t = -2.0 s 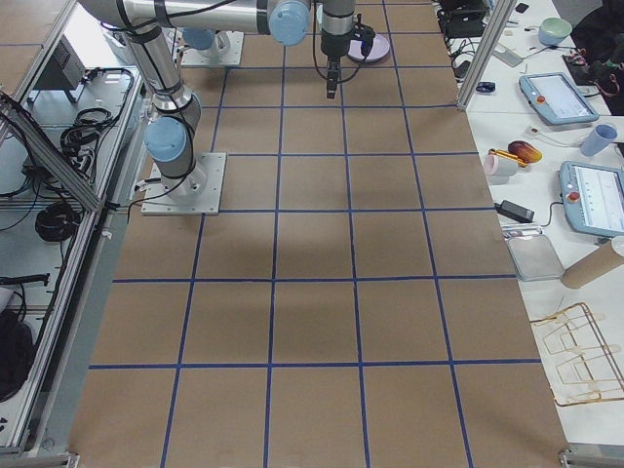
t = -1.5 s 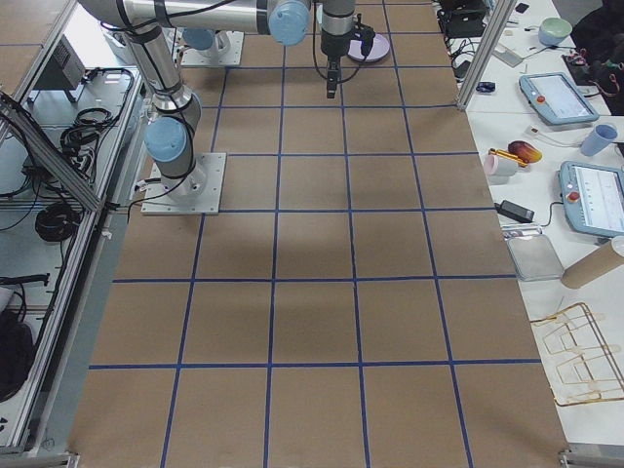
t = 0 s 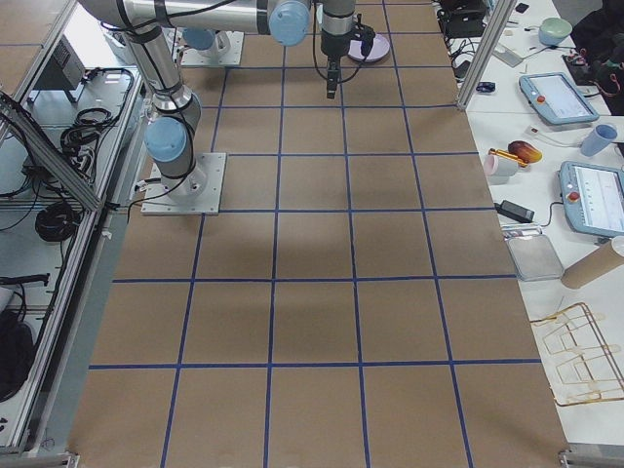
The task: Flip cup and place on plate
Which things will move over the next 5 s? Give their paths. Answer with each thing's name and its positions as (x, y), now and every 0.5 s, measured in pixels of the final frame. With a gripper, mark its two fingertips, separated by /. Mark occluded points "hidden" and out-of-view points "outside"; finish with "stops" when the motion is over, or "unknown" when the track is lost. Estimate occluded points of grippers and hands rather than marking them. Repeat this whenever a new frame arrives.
robot's left gripper: outside/(324, 2) outside outside outside outside outside outside (320, 5)/(322, 4) (319, 14)/(321, 11) stops

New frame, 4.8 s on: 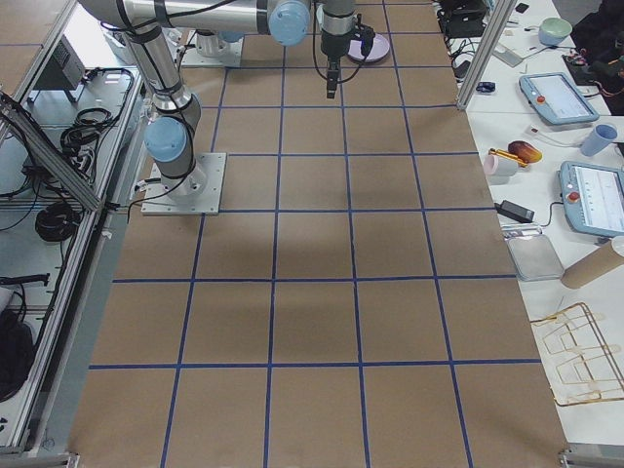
light blue cup: hidden hidden hidden hidden (359, 7) (369, 18) (372, 26) (371, 29) stops
robot's left gripper: (317, 19)/(318, 17) (321, 10)/(321, 9) outside outside outside (361, 18)/(361, 18) (360, 31)/(360, 31) (359, 32)/(359, 34) (362, 16)/(359, 26) outside/(359, 9) outside

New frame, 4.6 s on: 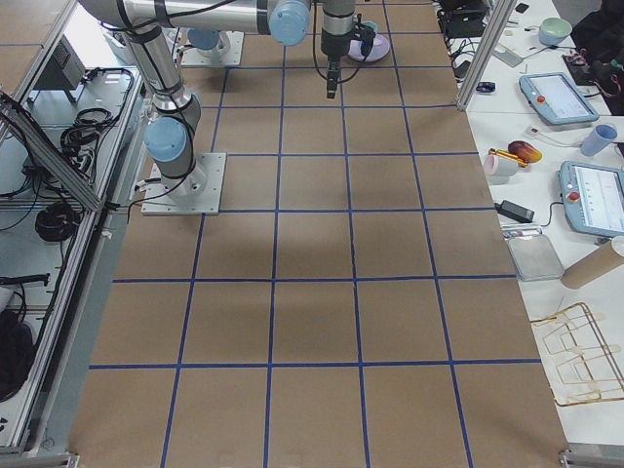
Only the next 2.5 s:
robot's left gripper: outside/(359, 4) outside outside outside stops

